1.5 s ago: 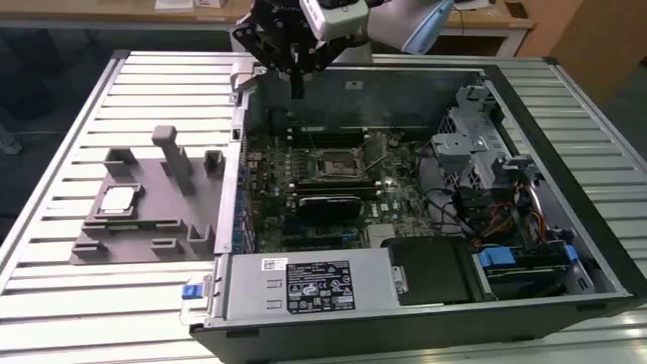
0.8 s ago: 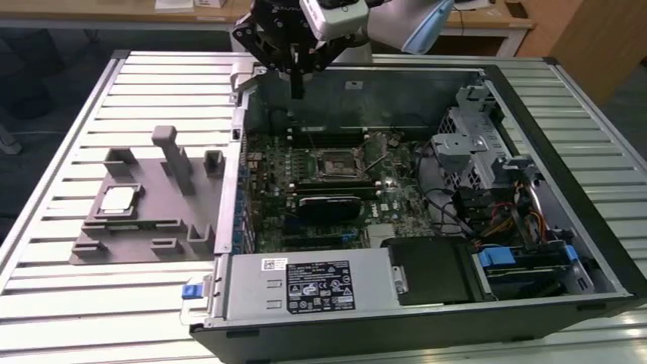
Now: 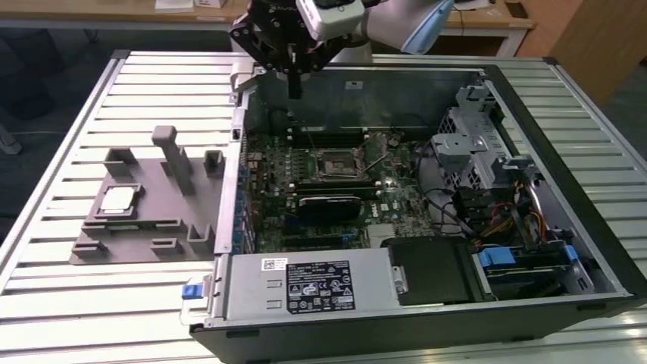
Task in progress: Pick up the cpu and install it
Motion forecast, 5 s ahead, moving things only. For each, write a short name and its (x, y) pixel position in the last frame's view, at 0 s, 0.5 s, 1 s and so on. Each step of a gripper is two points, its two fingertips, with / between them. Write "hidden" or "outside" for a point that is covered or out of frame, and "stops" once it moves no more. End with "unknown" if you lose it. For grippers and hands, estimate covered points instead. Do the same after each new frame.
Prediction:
gripper: (297, 105)/(297, 105) (293, 105)/(293, 105) (288, 105)/(288, 105) (283, 105)/(283, 105) (278, 105)/(277, 105) (272, 105)/(272, 105) (267, 105)/(266, 105) (261, 105)/(261, 105) (255, 105)/(255, 105) (250, 105)/(249, 105) (245, 105)/(244, 105)

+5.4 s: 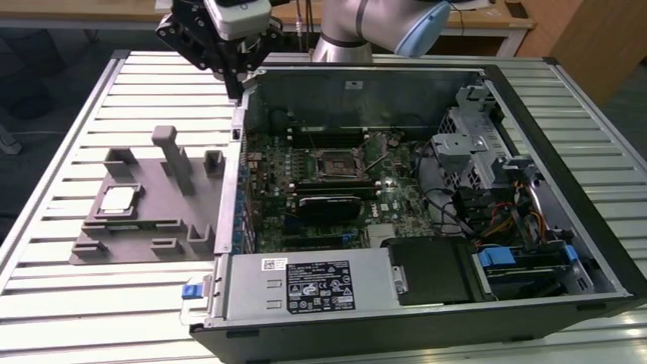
gripper: (241, 105)/(240, 105) (236, 105)/(235, 105) (231, 105)/(231, 105) (226, 105)/(226, 105) (220, 106)/(220, 106) (214, 107)/(213, 107) (207, 108)/(207, 108) (201, 109)/(200, 109) (194, 111)/(193, 111) (186, 113)/(186, 113) (177, 115)/(176, 115)

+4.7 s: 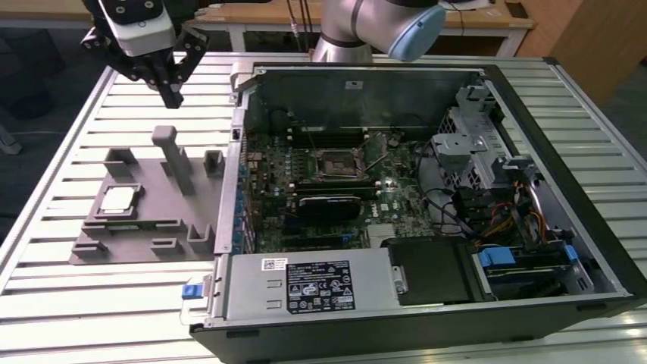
gripper: (183, 114)/(183, 114) (173, 116)/(173, 116) (166, 117)/(165, 117) (158, 119)/(158, 119) (150, 121)/(149, 121) (143, 124)/(143, 124) (136, 127)/(135, 127) (129, 132)/(129, 132) (126, 136)/(125, 136) (124, 141)/(124, 141) (124, 145)/(123, 145)

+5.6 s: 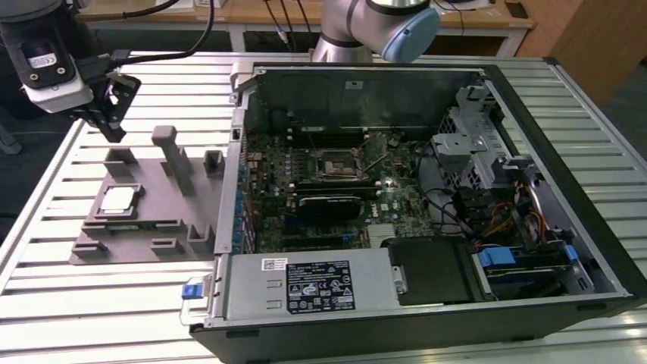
gripper: (124, 146)/(123, 146) (123, 146)/(123, 146) (122, 148)/(122, 148) (122, 149)/(121, 149) (121, 150)/(120, 150) (119, 152)/(119, 152) (117, 154)/(117, 154) (114, 156)/(114, 156) (111, 158)/(111, 158) (108, 160)/(108, 160) (105, 161)/(104, 161)

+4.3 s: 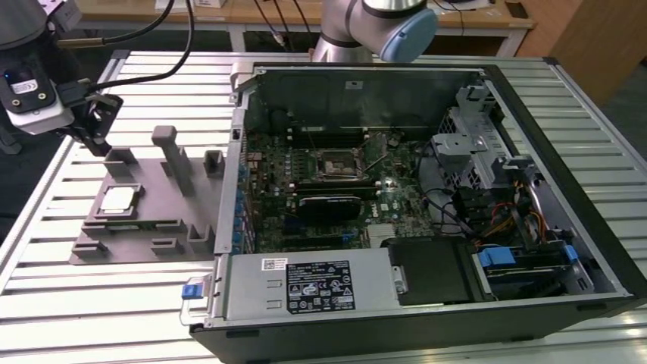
gripper: (109, 159)/(109, 159) (106, 161)/(106, 161) (103, 162)/(102, 162) (101, 165)/(100, 165) (101, 168)/(100, 168) (103, 172)/(102, 172) (105, 176)/(105, 176) (108, 180)/(107, 180) (110, 184)/(110, 184) (112, 189)/(112, 189) (116, 192)/(115, 192)

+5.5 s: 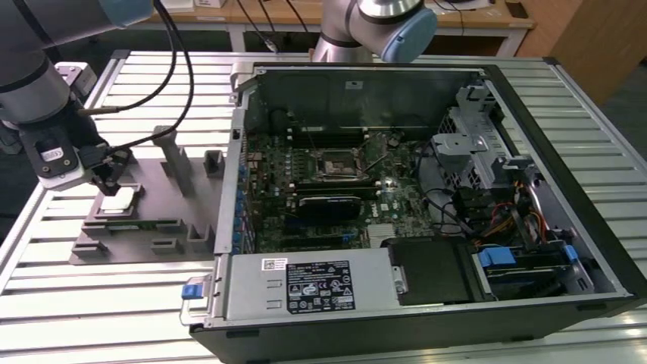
gripper: (118, 196)/(118, 196) (120, 199)/(120, 199) (121, 200)/(120, 200) (121, 200)/(120, 200) (128, 201)/(113, 200) (133, 200)/(108, 200) (136, 200)/(105, 200) stops

